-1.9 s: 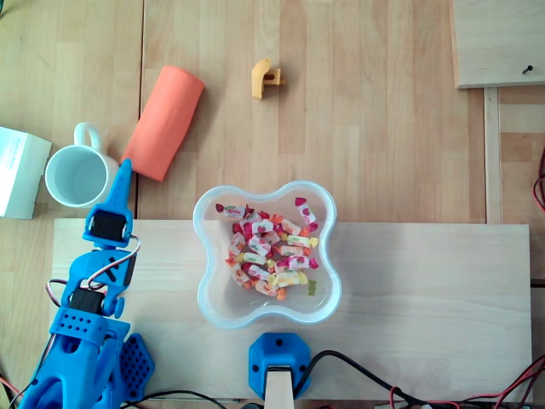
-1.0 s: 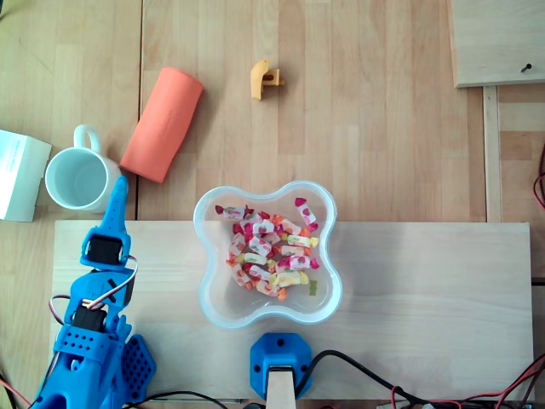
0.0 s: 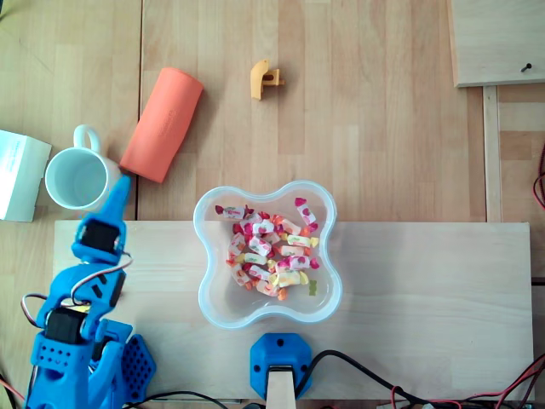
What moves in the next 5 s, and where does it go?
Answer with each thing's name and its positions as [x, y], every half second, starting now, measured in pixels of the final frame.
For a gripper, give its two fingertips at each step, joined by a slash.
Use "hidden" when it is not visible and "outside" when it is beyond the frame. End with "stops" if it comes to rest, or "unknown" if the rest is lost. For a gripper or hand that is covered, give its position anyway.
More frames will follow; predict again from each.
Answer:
gripper: [128, 177]/[128, 175] [158, 203]/[160, 195] [194, 195]/[197, 185] [208, 184]/[203, 171] [237, 206]/[233, 192] [263, 241]/[263, 227] [261, 241]/[262, 228] [258, 230]/[258, 216] [262, 223]/[262, 209] [273, 238]/[276, 225] [272, 238]/[277, 226]

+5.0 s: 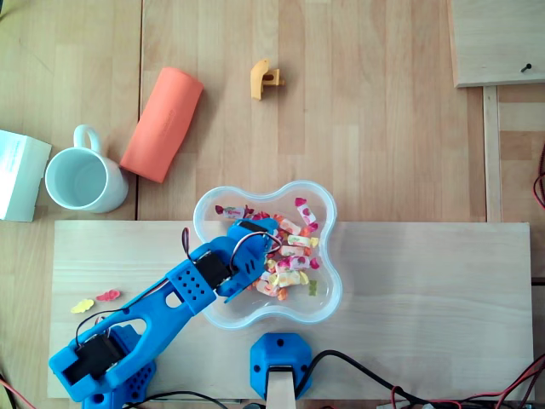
pink and white wrapped candy: hidden hidden [268, 230] [267, 231] [267, 232] [267, 233] [268, 233] [276, 229] [277, 215] [249, 177] [159, 133]
gripper: [272, 238]/[277, 226] [272, 238]/[276, 226] [266, 231]/[271, 219] [265, 230]/[270, 218] [263, 232]/[268, 220] [262, 233]/[267, 221] [262, 233]/[266, 224] [262, 234]/[265, 227] [276, 217]/[279, 211] [246, 173]/[247, 167] [152, 127]/[150, 120]

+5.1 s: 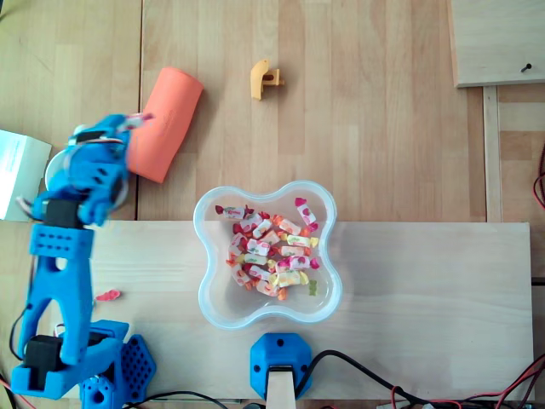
pink and white wrapped candy: [135, 121] [91, 154] [70, 178] [77, 181] [82, 181] [79, 181] [75, 181] [72, 181] [85, 182] [98, 184] [102, 184]
gripper: [123, 126]/[121, 118] [81, 161]/[78, 154] [63, 191]/[59, 184] [67, 190]/[63, 183] [75, 188]/[72, 181] [75, 188]/[71, 181] [64, 190]/[60, 183] [63, 190]/[59, 183] [63, 189]/[57, 179] [63, 188]/[49, 163] [68, 182]/[58, 163]

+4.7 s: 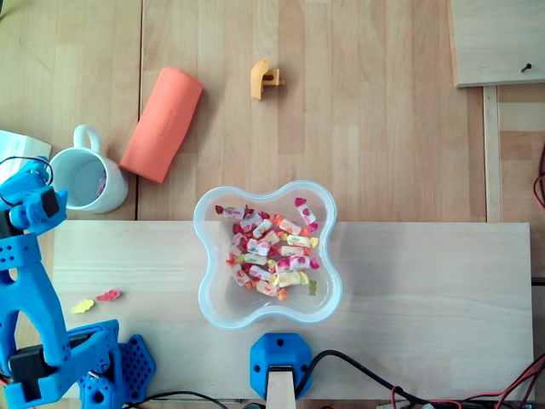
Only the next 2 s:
gripper: [63, 188]/[49, 163] [71, 180]/[68, 173] [53, 140]/[52, 140] [32, 199]/[32, 199] [28, 185]/[28, 185]

